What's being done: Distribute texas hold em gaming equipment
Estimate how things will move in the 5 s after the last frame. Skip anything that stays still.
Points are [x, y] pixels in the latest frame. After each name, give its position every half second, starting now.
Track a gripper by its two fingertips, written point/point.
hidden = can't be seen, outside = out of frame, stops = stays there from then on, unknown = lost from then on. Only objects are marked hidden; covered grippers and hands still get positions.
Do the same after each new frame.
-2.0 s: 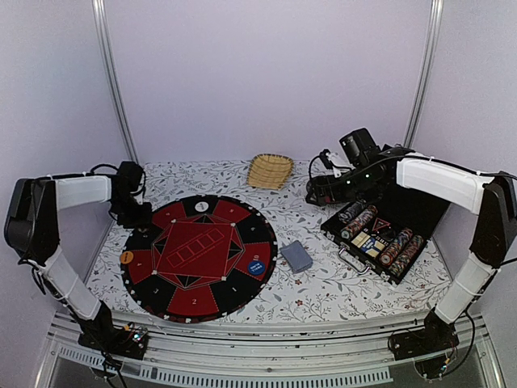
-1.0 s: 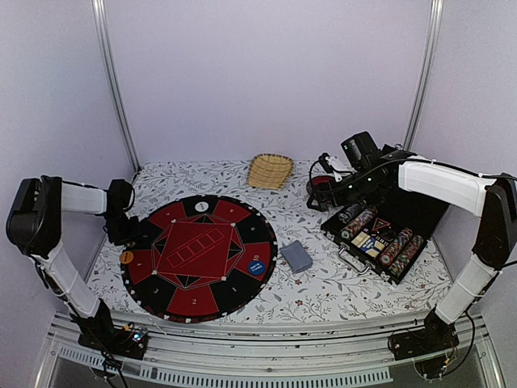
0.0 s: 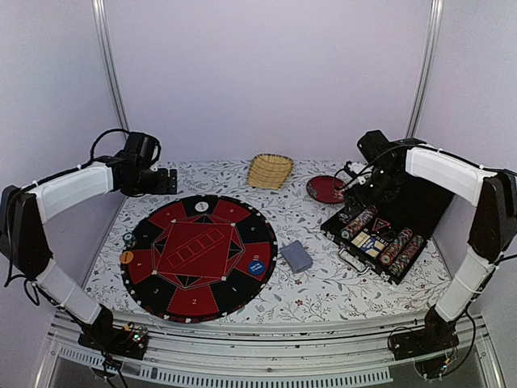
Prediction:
blue and white poker chip stack: [345, 217] hidden hidden hidden hidden [330, 184] [270, 209] hidden hidden hidden [242, 259]
left gripper: [176, 192]/[176, 171] [183, 202]/[187, 183] [186, 206]/[190, 187] [186, 207]/[191, 188] [193, 209]/[199, 191] [210, 214]/[218, 197] [261, 247]/[271, 227] [270, 235]/[275, 216] [268, 233]/[272, 222] [251, 251]/[257, 241] [239, 274]/[246, 265]
right gripper: [344, 207]/[355, 213] [339, 218]/[349, 225] [337, 217]/[347, 224] [336, 216]/[346, 223] [332, 207]/[343, 212] [325, 186]/[336, 188] [264, 209]/[269, 219] [263, 217]/[269, 226] [264, 218]/[271, 228] [272, 225]/[286, 231] [282, 229]/[302, 230]

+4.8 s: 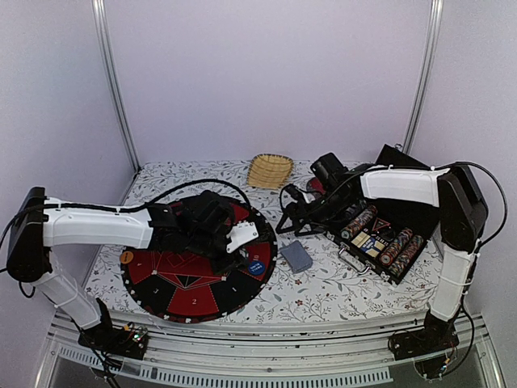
blue and white poker chip stack: [242, 259] hidden hidden hidden hidden hidden [251, 285] [251, 285] hidden hidden hidden
left gripper: [240, 264]/[246, 255] [239, 288]/[246, 280] [244, 287]/[252, 279] [247, 289]/[255, 281] [248, 290]/[257, 282] [245, 293]/[259, 283] [238, 282]/[254, 269] [202, 240]/[211, 223] [174, 215]/[179, 194] stops
right gripper: [277, 230]/[296, 234] [292, 225]/[311, 225] [296, 223]/[315, 222] [299, 223]/[318, 222] [300, 223]/[319, 221] [299, 224]/[319, 222] [293, 222]/[312, 221] [259, 255]/[281, 256] [235, 287]/[258, 288] [235, 290]/[258, 289] [234, 292]/[257, 291]

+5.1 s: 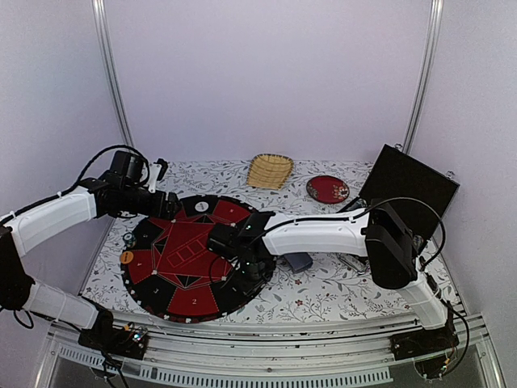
blue-backed card deck: [296, 256] [296, 256] [296, 256] [296, 256] [296, 256] [296, 256] [280, 255] [260, 247] [252, 241] [252, 244] [256, 244]
left gripper: [174, 219]/[179, 197] [174, 219]/[179, 197] [174, 221]/[179, 200] [174, 221]/[179, 200] [174, 221]/[179, 200] [174, 221]/[179, 200] [200, 221]/[200, 200] [232, 226]/[230, 207] [242, 237]/[243, 219] [244, 241]/[246, 225] [247, 237]/[248, 228]
right gripper: [234, 293]/[257, 291] [232, 292]/[255, 293] [288, 247]/[299, 252] [285, 255]/[298, 260] [286, 261]/[298, 269] [287, 262]/[299, 272] [275, 256]/[283, 269] [257, 242]/[266, 258] [249, 234]/[261, 251] [248, 235]/[260, 256] [250, 228]/[265, 258]

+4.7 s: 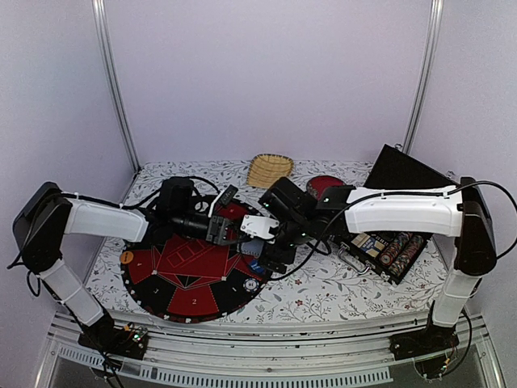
blue-backed card deck: [254, 247] [258, 241] [255, 242] [254, 241] [258, 239] [256, 238] [256, 237] [255, 236] [255, 233] [260, 240] [273, 256]
blue-backed playing card: hidden hidden hidden hidden hidden [251, 237] [248, 232] [245, 226] [246, 223] [251, 233] [262, 243]
left gripper: [244, 241]/[246, 226] [250, 233]/[250, 229] [250, 234]/[247, 226] [250, 234]/[247, 226] [252, 233]/[252, 226] [249, 232]/[249, 226] [247, 230]/[247, 225] [244, 226]/[244, 221] [242, 226]/[242, 221] [246, 236]/[246, 233] [257, 245]/[257, 242]
right gripper: [248, 237]/[262, 262] [252, 220]/[267, 255] [246, 224]/[262, 252] [245, 224]/[261, 251] [249, 222]/[264, 247] [248, 221]/[264, 247] [248, 221]/[264, 247] [248, 219]/[264, 246] [249, 217]/[264, 244] [259, 224]/[270, 251] [272, 242]/[284, 269]

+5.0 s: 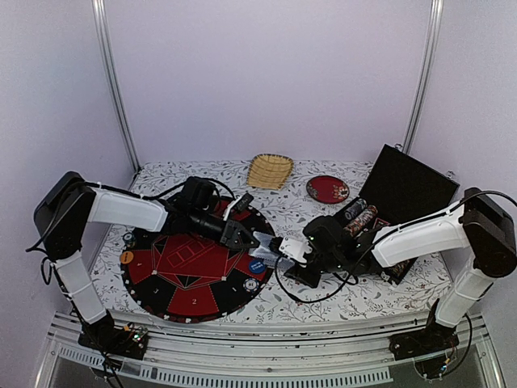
blue-backed card deck: [275, 258] [279, 257] [283, 256] [287, 254] [290, 252] [292, 251] [295, 251] [296, 251] [296, 251] [296, 254] [304, 248]
blue-backed playing card: [263, 244] [236, 234] [209, 225] [188, 227] [179, 234] [158, 259] [139, 267] [138, 270] stops
blue-backed playing card: hidden hidden [275, 256] [269, 275] [268, 291] stops
blue-backed playing card: hidden hidden hidden hidden hidden hidden hidden hidden [284, 258] [274, 291] [274, 292]
left gripper: [258, 246]/[258, 242] [230, 236]/[230, 233] [202, 227]/[202, 224] [181, 228]/[181, 225] [174, 236]/[174, 233] [152, 261]/[151, 258] [133, 269]/[132, 266] [131, 274]/[129, 268] [113, 270]/[124, 255] [202, 239]/[195, 226] [215, 236]/[211, 221]
right gripper: [273, 243]/[285, 271] [276, 241]/[287, 269] [278, 239]/[289, 268] [281, 236]/[291, 267] [285, 236]/[295, 267] [287, 235]/[297, 267] [290, 235]/[299, 268] [291, 235]/[300, 268] [291, 234]/[300, 268] [289, 238]/[300, 269] [293, 230]/[305, 262]

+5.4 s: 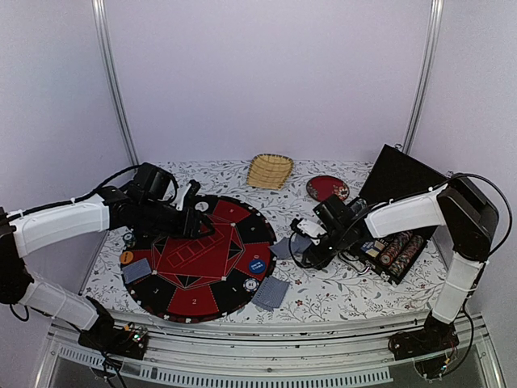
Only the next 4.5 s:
blue-backed playing card: [268, 293] [268, 293] [268, 293] [268, 293] [268, 293] [274, 302] [252, 277] [222, 248] [215, 242] [214, 242]
blue-backed playing card: [274, 292] [274, 292] [274, 292] [274, 292] [274, 292] [275, 300] [253, 276] [223, 247] [216, 242] [215, 242]
blue-backed playing card: [284, 248] [281, 254] [280, 255] stops
left gripper: [214, 234]/[211, 220] [214, 234]/[211, 220] [231, 267]/[230, 256] [249, 300]/[251, 294] [262, 302]/[263, 297] [266, 302]/[266, 299] [243, 278]/[244, 275] [214, 251]/[214, 247] [207, 245]/[207, 242] [206, 245]/[206, 242]
right gripper: [294, 225]/[305, 259] [303, 222]/[311, 262] [295, 248]/[302, 270] [286, 275]/[292, 279] [278, 282]/[284, 287] [276, 287]/[281, 292] [281, 233]/[295, 241] [273, 229]/[284, 237] [271, 241]/[279, 247] [271, 240]/[278, 246]

